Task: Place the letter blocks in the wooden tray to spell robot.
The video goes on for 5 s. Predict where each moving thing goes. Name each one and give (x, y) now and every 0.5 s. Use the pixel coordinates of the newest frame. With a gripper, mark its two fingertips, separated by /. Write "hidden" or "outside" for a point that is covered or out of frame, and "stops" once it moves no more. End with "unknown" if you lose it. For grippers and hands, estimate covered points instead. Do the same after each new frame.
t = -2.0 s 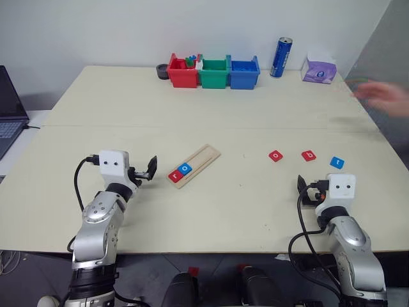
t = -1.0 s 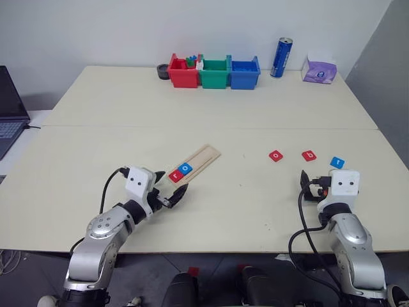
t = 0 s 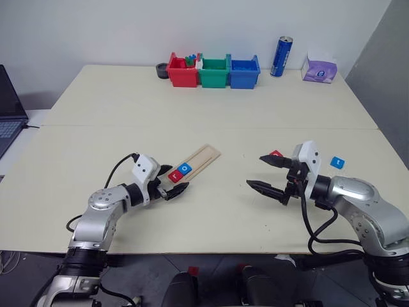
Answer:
wooden tray: (194, 166) (194, 166) (198, 169) (209, 179) (223, 189) (228, 189) stops
red letter r block: (176, 176) (176, 175) (179, 177) (187, 182) (201, 186) (206, 186) stops
blue letter o block: (185, 169) (185, 168) (189, 171) (200, 179) (214, 186) (218, 186) stops
left gripper: (173, 166)/(189, 183) (177, 164)/(193, 179) (183, 165)/(196, 181) (195, 171)/(202, 192) (211, 177)/(211, 199) (216, 177)/(216, 200) (215, 175)/(216, 197) (213, 178)/(215, 200) (214, 178)/(215, 203) (199, 176)/(199, 200) (224, 151)/(230, 177)
right gripper: (246, 181)/(259, 158) (243, 182)/(257, 159) (244, 182)/(258, 159) (246, 184)/(260, 160) (249, 184)/(262, 160) (250, 184)/(262, 159) (249, 182)/(262, 157) (249, 182)/(262, 156) (249, 182)/(262, 156) (250, 184)/(263, 160) (277, 165)/(300, 152)

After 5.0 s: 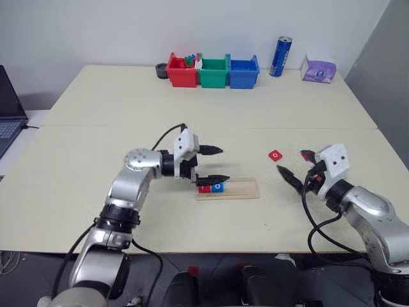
red letter b block: (309, 155) (309, 155) (309, 155) (309, 155) (309, 155) (291, 171) (268, 186) (272, 188) stops
left gripper: (224, 151)/(230, 177) (249, 153)/(261, 177) (251, 153)/(264, 177) (247, 155)/(260, 180) (249, 157)/(261, 182) (232, 173)/(239, 200) (226, 180)/(232, 210) (228, 179)/(234, 209) (230, 176)/(235, 205) (231, 174)/(237, 203) (234, 173)/(239, 202)
right gripper: (277, 165)/(300, 152) (307, 155)/(339, 152) (301, 154)/(331, 151) (295, 155)/(323, 151) (302, 157)/(316, 155) (285, 173)/(299, 171) (262, 188)/(276, 186) (265, 189)/(282, 186) (262, 185)/(289, 177) (263, 178)/(282, 158) (269, 196)/(276, 175)

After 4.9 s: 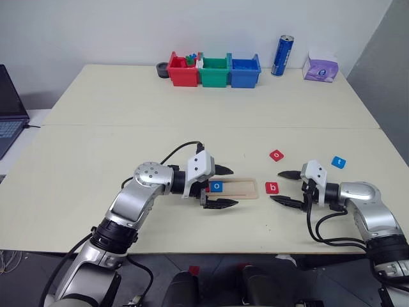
red letter b block: (272, 188) (272, 188) (268, 181) (231, 177) (231, 181) (230, 185) stops
left gripper: (234, 173)/(239, 202) (234, 174)/(238, 204) (229, 173)/(233, 203) (199, 168)/(198, 198) (203, 170)/(202, 200) (207, 171)/(206, 202) (207, 171)/(206, 202) (207, 171)/(206, 202) (206, 171)/(206, 201) (210, 169)/(210, 199) (225, 154)/(229, 184)
right gripper: (270, 196)/(277, 174) (268, 196)/(272, 178) (267, 187)/(269, 175) (230, 184)/(232, 170) (230, 187)/(232, 174) (229, 191)/(231, 178) (229, 191)/(230, 178) (228, 191)/(229, 178) (227, 194)/(228, 176) (234, 177)/(239, 154) (262, 166)/(283, 152)

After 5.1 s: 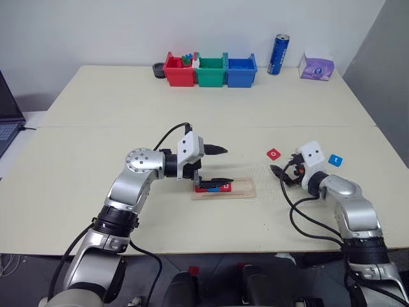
red letter o block: (275, 155) (275, 155) (278, 157) (281, 174) (279, 200) (279, 200) (279, 200) (279, 200) (280, 201) (266, 189) (245, 184)
left gripper: (228, 151)/(234, 180) (227, 151)/(234, 180) (228, 148)/(235, 176) (230, 149)/(237, 178) (232, 155)/(237, 185) (232, 156)/(237, 186) (233, 160)/(235, 191) (233, 161)/(235, 191) (235, 166)/(236, 198) (227, 168)/(226, 200) (212, 169)/(212, 200)
right gripper: (269, 165)/(293, 153) (266, 158)/(286, 148) (269, 160)/(285, 153) (274, 177)/(288, 172) (272, 194)/(290, 191) (272, 171)/(298, 163) (265, 210)/(272, 184) (270, 212)/(274, 187) (276, 209)/(277, 194) (263, 196)/(266, 183) (243, 190)/(245, 177)

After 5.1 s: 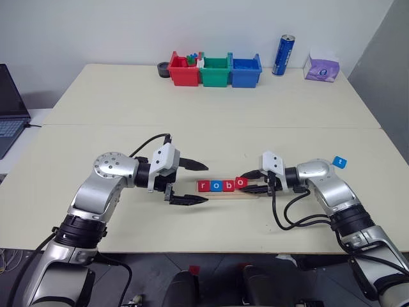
blue letter t block: (337, 162) (337, 162) (337, 162) (337, 162) hidden (337, 162) (334, 159) (320, 162) (286, 178) (270, 189) (270, 188)
left gripper: (209, 169)/(209, 200) (208, 169)/(209, 199) (208, 168)/(210, 198) (214, 166)/(216, 197) (235, 159)/(238, 191) (254, 152)/(258, 184) (253, 152)/(258, 184) (245, 160)/(246, 193) (229, 172)/(228, 205) (224, 174)/(223, 207) (226, 171)/(225, 204)
right gripper: (239, 189)/(240, 176) (239, 190)/(240, 177) (238, 191)/(240, 176) (246, 183)/(251, 160) (281, 162)/(300, 151) (321, 157)/(350, 164) (327, 159)/(341, 163) (313, 165)/(327, 165) (275, 184)/(295, 175) (257, 189)/(283, 175) (264, 182)/(281, 164)

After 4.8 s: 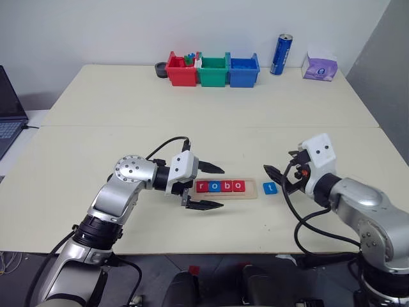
blue letter t block: (270, 188) (270, 188) (270, 188) (268, 188) (253, 180) (252, 184) (252, 184) (251, 185) stops
left gripper: (225, 172)/(224, 205) (227, 170)/(226, 203) (226, 170)/(226, 203) (227, 171)/(225, 204) (222, 170)/(220, 202) stops
right gripper: (263, 165)/(288, 152) (265, 207)/(270, 181) (262, 203)/(265, 178) (265, 196)/(267, 181) (251, 187)/(253, 173) (250, 190)/(252, 177) (252, 192)/(253, 177) (252, 196)/(253, 173) (256, 189)/(257, 174) (258, 182)/(258, 180) (254, 183)/(254, 181)

